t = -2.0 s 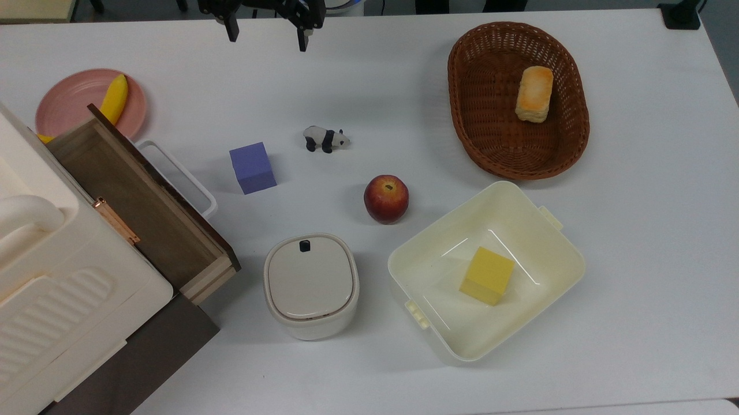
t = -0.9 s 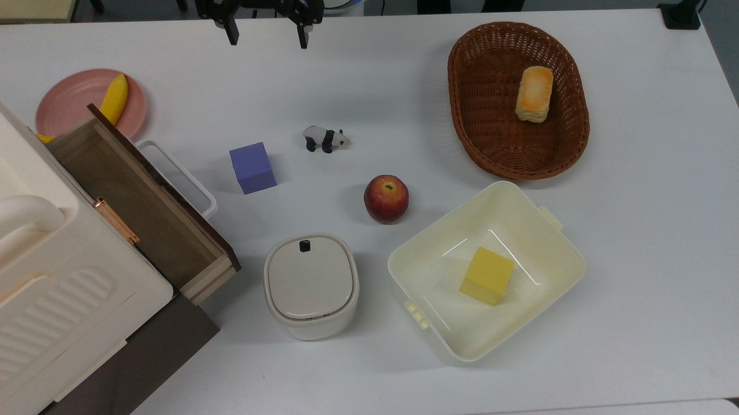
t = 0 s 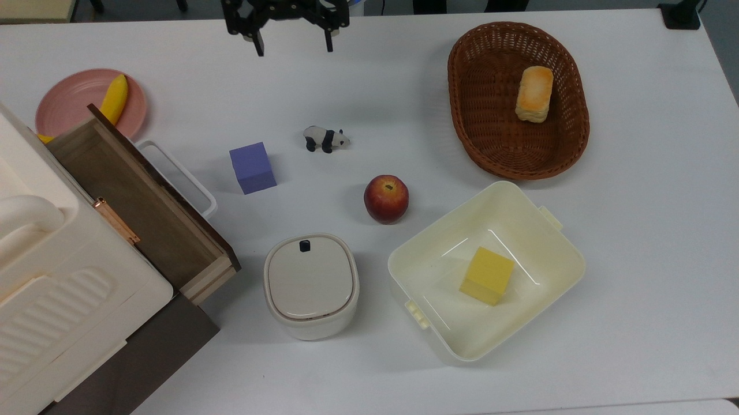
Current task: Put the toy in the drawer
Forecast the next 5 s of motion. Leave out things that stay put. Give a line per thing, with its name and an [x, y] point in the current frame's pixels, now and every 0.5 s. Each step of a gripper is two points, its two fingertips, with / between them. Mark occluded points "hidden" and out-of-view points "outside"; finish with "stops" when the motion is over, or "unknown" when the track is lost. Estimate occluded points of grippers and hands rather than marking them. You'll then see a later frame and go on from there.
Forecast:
toy panda: [326, 139] [326, 139] [326, 139] [326, 139] [326, 139] [326, 139] [326, 139] [326, 142] [324, 152] [292, 139] [238, 128]
gripper: [264, 51]/[327, 46] [287, 67]/[343, 52] [274, 93]/[312, 60] [297, 136]/[322, 100] [307, 154]/[335, 121] [317, 155]/[342, 122] [323, 155]/[341, 130] [325, 153]/[337, 139] [318, 164]/[338, 155] [282, 148]/[309, 143] [222, 138]/[252, 137]

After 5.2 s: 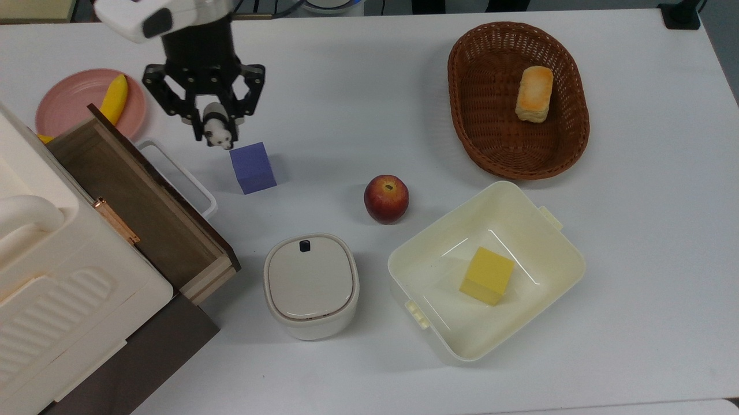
toy panda: [217, 126] [154, 139] [121, 157] [113, 172] [112, 185] [118, 188] [124, 193] [136, 208] [145, 216] [148, 213] [154, 209]
wooden drawer with white handle: [142, 204] [142, 204] [142, 204] [142, 204] [142, 204] [142, 204] [142, 204] [144, 203] [147, 200] [150, 197] [155, 194]
gripper: [202, 137]/[233, 136] [136, 148]/[167, 151] [105, 165]/[136, 170] [95, 180]/[127, 186] [96, 193]/[128, 198] [100, 197]/[132, 202] [107, 205]/[139, 209] [107, 206]/[153, 210] [102, 203]/[171, 209] [122, 201]/[188, 207] [188, 207]/[194, 208]

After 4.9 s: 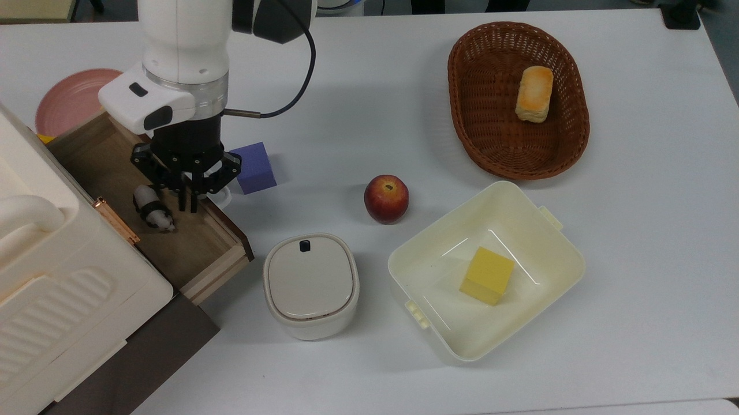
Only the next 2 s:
gripper: [179, 207]/[194, 209] [192, 164]/[192, 164] [259, 119]/[283, 119] [257, 85]/[322, 84] [240, 49]/[306, 52]

